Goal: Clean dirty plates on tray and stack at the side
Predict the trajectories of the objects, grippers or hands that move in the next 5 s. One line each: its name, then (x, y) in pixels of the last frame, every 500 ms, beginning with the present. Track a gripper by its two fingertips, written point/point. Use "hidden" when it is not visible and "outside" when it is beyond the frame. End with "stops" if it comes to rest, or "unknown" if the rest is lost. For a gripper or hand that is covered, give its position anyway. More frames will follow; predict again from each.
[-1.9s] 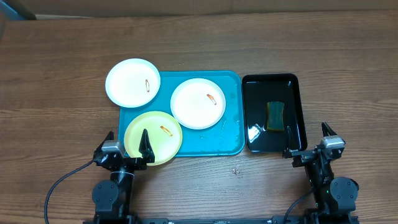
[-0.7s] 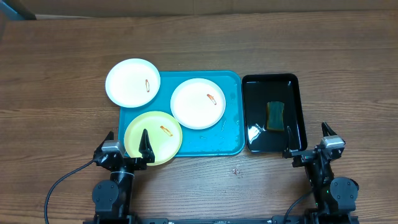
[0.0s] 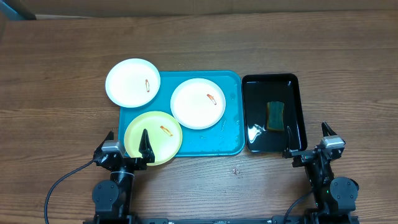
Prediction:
robot's left gripper: (113, 133)/(144, 130) (113, 133)/(144, 130) (113, 133)/(144, 130) (113, 133)/(144, 130) (113, 133)/(144, 130) (113, 133)/(144, 130) (118, 128)/(149, 129) (114, 115)/(149, 114) (142, 101)/(156, 97) (157, 101)/(168, 99) (170, 107)/(176, 107)
robot's right gripper: (288, 128)/(322, 123) (288, 128)/(322, 123) (288, 128)/(322, 123) (288, 128)/(322, 123) (288, 128)/(322, 123) (288, 128)/(322, 123) (287, 129)/(319, 125) (298, 99)/(334, 97) (281, 84)/(303, 89) (265, 86)/(281, 90) (265, 92)/(282, 95)

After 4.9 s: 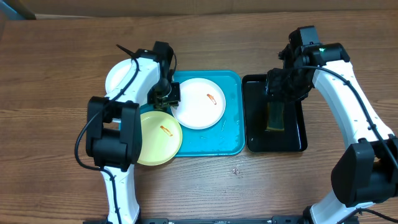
pinkish white plate: (198, 103) (204, 98) (204, 98) (204, 98) (205, 98) (205, 98) (205, 98) (205, 98) (205, 98) (205, 98) (206, 103)
robot's left gripper: (167, 108)/(176, 107) (178, 95)/(181, 95) (175, 102)/(184, 103) (175, 102)/(187, 103) (175, 102)/(187, 103) (175, 102)/(187, 103) (174, 103)/(186, 104) (173, 105)/(187, 106) (173, 105)/(187, 106) (173, 104)/(187, 105) (182, 102)/(182, 102)
robot's right gripper: (265, 92)/(282, 95) (266, 97)/(285, 100) (266, 117)/(285, 120) (270, 131)/(277, 133) (267, 116)/(282, 119) (266, 111)/(284, 115) (273, 113)/(274, 113) (265, 114)/(293, 120) (268, 116)/(289, 121) (271, 117)/(274, 118) (279, 106)/(279, 106)

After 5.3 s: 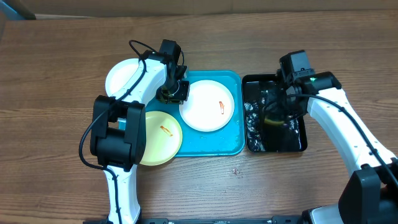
pinkish white plate: (207, 106) (206, 106) (208, 98) (207, 98) (207, 98) (207, 98) (207, 98) (207, 98) (207, 98) (206, 98) (213, 88)
green and yellow sponge: (274, 112) (264, 109) (250, 92) (228, 86) (219, 92) (213, 94) (223, 89) (262, 77) (275, 114) stops
robot's left gripper: (182, 102)/(182, 102) (179, 99)/(185, 99) (182, 99)/(182, 99) (182, 100)/(182, 100) (182, 100)/(182, 100) (181, 100)/(182, 100) (181, 100)/(182, 100) (177, 101)/(184, 100) (177, 100)/(185, 99) (179, 101)/(182, 100) (180, 90)/(180, 90)
robot's right gripper: (273, 107)/(273, 107) (265, 105)/(265, 105) (253, 84)/(253, 84) (229, 86)/(229, 86) (226, 92)/(226, 92) (220, 92)/(220, 92) (208, 95)/(208, 95) (271, 77)/(271, 77) (267, 111)/(279, 112) (291, 64)/(317, 73) (311, 64)/(336, 77)

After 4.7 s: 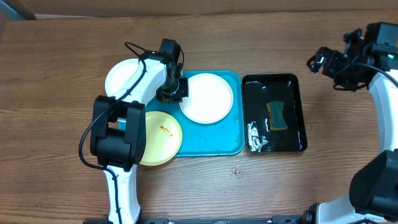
pinkish white plate: (206, 98) (218, 80) (234, 67) (258, 69) (252, 72) (222, 72) (104, 74) (53, 101) (55, 107) (66, 108) (75, 108)
robot's left gripper: (181, 100)/(181, 100) (178, 70)/(178, 70) (208, 63)/(208, 63) (240, 67)/(240, 67) (241, 66)/(241, 66) (191, 67)/(191, 67) (75, 86)/(76, 86) (18, 124)/(18, 124) (53, 128)/(59, 121) (72, 97)/(89, 84) (92, 81)/(108, 74)

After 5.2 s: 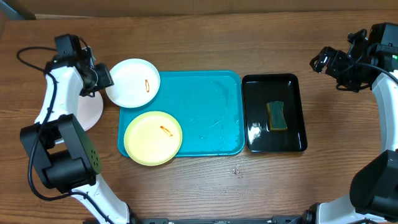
white plate: (132, 83) (139, 81) (145, 82) (152, 85) (163, 86) (194, 95) (199, 98) stops
robot's left gripper: (96, 87)/(111, 81) (112, 90)/(122, 86) (118, 88)/(123, 86) (121, 87)/(127, 85) (137, 86)/(145, 84) (169, 89)/(178, 89) (171, 90)/(180, 91) (174, 93)/(179, 94) (175, 95)/(178, 95) (174, 88)/(182, 89) (173, 86)/(184, 87)
robot's right gripper: (311, 64)/(336, 77) (311, 64)/(336, 77) (311, 64)/(336, 77) (311, 64)/(336, 77) (311, 64)/(336, 76) (311, 64)/(336, 77) (311, 64)/(336, 77) (300, 73)/(318, 88) (271, 109)/(290, 112) (277, 122)/(278, 122) (270, 106)/(288, 109)

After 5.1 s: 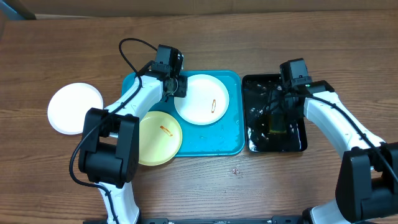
green and yellow sponge: (277, 119) (277, 119) (277, 119) (276, 119) (276, 119) (276, 119) (276, 119) (275, 119) (277, 113) (280, 103) (281, 105)
robot's left gripper: (173, 86)/(184, 87) (173, 87)/(184, 88) (173, 87)/(184, 88) (173, 87)/(184, 88) (177, 94)/(178, 94) (177, 95)/(184, 95) (179, 95)/(181, 95) stops
robot's right gripper: (272, 106)/(289, 108) (270, 112)/(283, 114) (269, 113)/(287, 115) (277, 120)/(278, 121) (277, 121)/(278, 121) (276, 121)/(278, 121) (269, 118)/(284, 119) (273, 115)/(278, 116) (278, 109)/(279, 109) (281, 101)/(281, 101) (278, 101)/(278, 101)

